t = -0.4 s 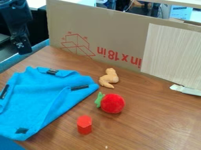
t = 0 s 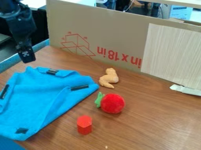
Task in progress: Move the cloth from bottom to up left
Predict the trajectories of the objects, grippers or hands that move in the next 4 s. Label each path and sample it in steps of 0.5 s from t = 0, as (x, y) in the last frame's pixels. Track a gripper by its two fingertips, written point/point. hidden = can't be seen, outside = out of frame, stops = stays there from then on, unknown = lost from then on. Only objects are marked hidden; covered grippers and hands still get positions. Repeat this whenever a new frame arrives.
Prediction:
blue cloth: (38, 97) (38, 97) (38, 97) (39, 98) (43, 95) (44, 89) (43, 82) (43, 80) (42, 79)
black robot gripper: (30, 62)/(22, 54) (36, 70)/(29, 62) (42, 79)/(36, 70) (49, 86)/(43, 76) (54, 81)/(46, 71) (55, 74)/(46, 66) (53, 69)/(42, 62) (51, 67)/(41, 60) (52, 60)/(41, 53)

